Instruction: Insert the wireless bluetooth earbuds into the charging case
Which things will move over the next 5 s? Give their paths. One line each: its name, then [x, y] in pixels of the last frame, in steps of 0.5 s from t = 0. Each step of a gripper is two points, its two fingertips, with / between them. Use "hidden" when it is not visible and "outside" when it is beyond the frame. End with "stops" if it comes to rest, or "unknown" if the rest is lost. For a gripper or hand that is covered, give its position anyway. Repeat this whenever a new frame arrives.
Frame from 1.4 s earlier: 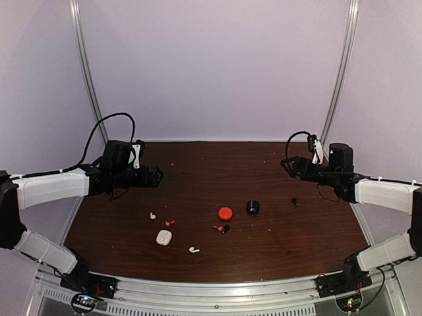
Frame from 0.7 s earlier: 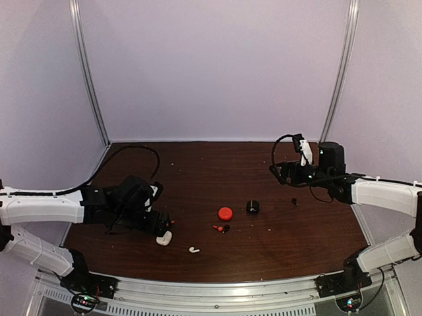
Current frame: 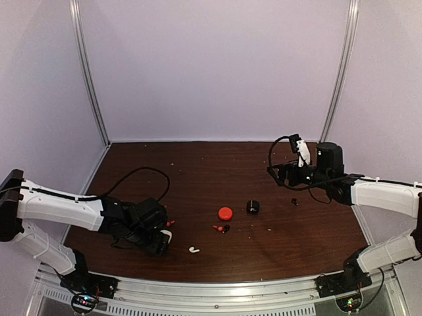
white charging case: [164, 238] [165, 236] [166, 233] [171, 232] [195, 234] [211, 241] [212, 253] [214, 257] [216, 256] [222, 246] [232, 224]
robot's left gripper: [147, 239]/[167, 247] [154, 237]/[171, 244] [157, 237]/[169, 241] [166, 228]/[177, 233] [198, 228]/[203, 237] [209, 243]/[206, 250] [211, 256]/[205, 262] [214, 257]/[206, 263] [215, 259]/[206, 265] [214, 234]/[205, 247] [201, 192]/[202, 212]
robot's right gripper: [268, 170]/[286, 165] [269, 166]/[288, 162] [276, 163]/[296, 161] [264, 174]/[280, 162] [241, 220]/[248, 191] [231, 263]/[230, 230] [221, 267]/[218, 241] [217, 266]/[214, 249] [216, 266]/[214, 254] [221, 259]/[220, 248] [238, 220]/[240, 213]

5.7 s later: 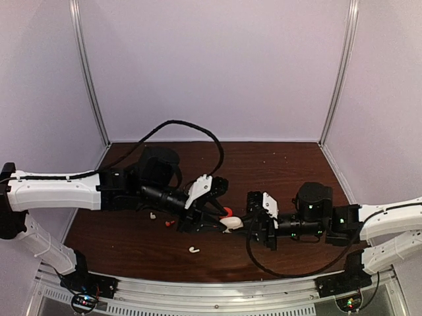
white charging case: [231, 224] [233, 221] [234, 219] [235, 217] [235, 216] [235, 215] [236, 214] [238, 213] [244, 212] [240, 216] [239, 217]
robot's left gripper: [226, 215]/[225, 229] [228, 220]/[228, 228] [230, 216]/[230, 224] [232, 213]/[232, 220] [232, 213]/[232, 221] [231, 209]/[232, 219] [224, 196]/[225, 206] [211, 179]/[215, 193] [185, 193]/[191, 204] [218, 206]/[220, 221] [227, 203]/[229, 215]
robot's right gripper: [233, 232]/[234, 224] [232, 231]/[234, 223] [235, 226]/[237, 212] [234, 228]/[236, 215] [234, 225]/[235, 218] [235, 225]/[235, 218] [235, 226]/[236, 219] [239, 226]/[239, 219] [245, 221]/[246, 215] [240, 227]/[240, 220] [238, 229]/[238, 222]

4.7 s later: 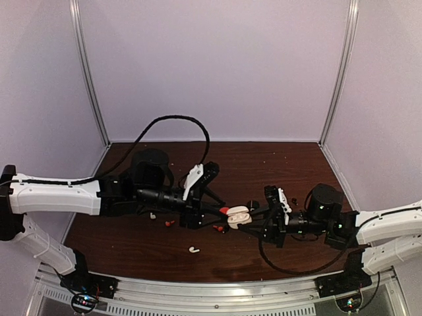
white charging case: [239, 217] [239, 217] [240, 216] [242, 215] [244, 215] [247, 212] stops
white earbud: [194, 250] [194, 250] [194, 250] [194, 250] [194, 250] [194, 250] [185, 240] [175, 229] [175, 229] [177, 227] [180, 224]
robot's left gripper: [224, 204]/[227, 218] [227, 203]/[230, 214] [224, 204]/[227, 219] [186, 228]/[191, 235] [180, 255]/[183, 258] [195, 255]/[197, 257] [185, 233]/[190, 235] [175, 214]/[182, 217] [169, 232]/[172, 233] [172, 229]/[174, 229] [178, 217]/[180, 218]
robot's right gripper: [239, 227]/[239, 221] [238, 230]/[238, 223] [240, 225]/[240, 218] [243, 225]/[244, 218] [244, 225]/[245, 218] [246, 223]/[247, 216] stops

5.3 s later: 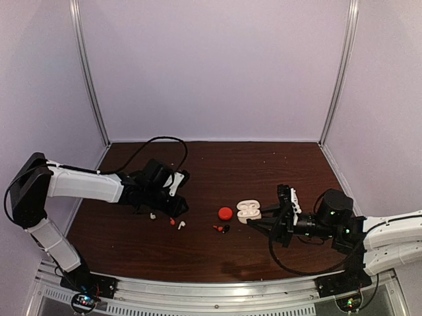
white charging case: [249, 212] [249, 212] [249, 212] [249, 212] [248, 211] [242, 208] [233, 199] [226, 187] [221, 183] [220, 185] [219, 186]
white earbud: [181, 225] [181, 225] [181, 225] [181, 225] [181, 225] hidden [188, 159] [194, 161] [203, 173] [208, 178] [210, 180]
robot's left gripper: [180, 206]/[187, 210] [179, 213]/[186, 218] [180, 221]/[186, 226] [182, 224]/[186, 228] [182, 223]/[185, 225] [185, 181]/[189, 183] [188, 158]/[191, 162] [192, 157]/[195, 162] [203, 169]/[206, 175] [208, 176]/[210, 182] [210, 177]/[212, 183]
robot's right gripper: [248, 222]/[249, 215] [248, 222]/[249, 215] [248, 221]/[249, 215] [248, 222]/[249, 215] [248, 222]/[249, 216] [241, 219]/[243, 213] [232, 206]/[235, 199] [222, 195]/[224, 189] [219, 192]/[221, 185] [217, 194]/[219, 188] [216, 196]/[217, 190]

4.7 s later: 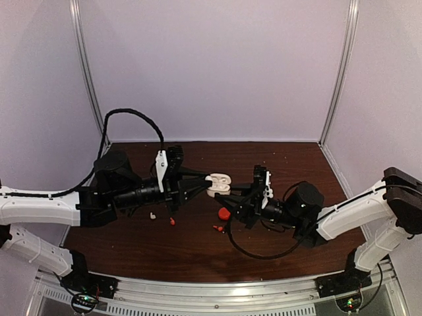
white charging case: [219, 186] [219, 186] [219, 186] [221, 183] [222, 180] [223, 179] [225, 185] [225, 191] stops
white earbud: [209, 180] [210, 180] [210, 180] [210, 179] [212, 178] [213, 177] [215, 183] [215, 189] [215, 191] stops
robot's left gripper: [209, 176]/[211, 182] [210, 177]/[212, 182] [210, 176]/[212, 182] [210, 174]/[213, 181] [210, 173]/[214, 182] [204, 172]/[213, 192] [193, 169]/[203, 191] [207, 175]/[214, 196] [208, 175]/[215, 195] [212, 178]/[219, 197] [211, 178]/[217, 196]
robot's right gripper: [216, 195]/[218, 189] [216, 196]/[217, 190] [216, 195]/[218, 189] [217, 193]/[219, 187] [218, 191]/[220, 185] [220, 189]/[221, 183] [222, 196]/[224, 190] [223, 202]/[224, 195] stops

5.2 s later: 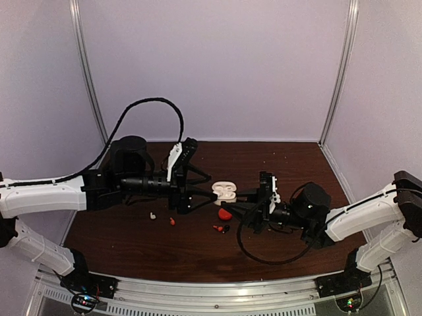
white charging case: [224, 194] [224, 194] [225, 195] [228, 195] [238, 195] [243, 193] [244, 193] [245, 192] [245, 192] [246, 191] [249, 191]
white earbud: [218, 194] [218, 194] [219, 195] [222, 195] [232, 195] [237, 193] [239, 193] [239, 192] [240, 192] [241, 191] [243, 190]
white earbud: [152, 216] [152, 216] [152, 216] [152, 216] [152, 216] [152, 216] [152, 216] hidden [163, 210] stops
robot's left gripper: [210, 178]/[216, 197] [210, 178]/[215, 197] [213, 179]/[219, 196] [205, 173]/[211, 192] [166, 170]/[180, 174] [140, 208]/[154, 206] [144, 217]/[157, 216] [153, 218]/[164, 216] [165, 198]/[176, 198] [162, 193]/[171, 199] [162, 200]/[170, 208]
robot's right gripper: [222, 205]/[223, 198] [222, 206]/[223, 199] [222, 205]/[223, 198] [225, 204]/[227, 197] [237, 203]/[238, 197] [241, 202]/[242, 196] [242, 202]/[243, 196] [243, 201]/[244, 195] [243, 201]/[244, 195] [244, 199]/[246, 193] [246, 200]/[248, 194]

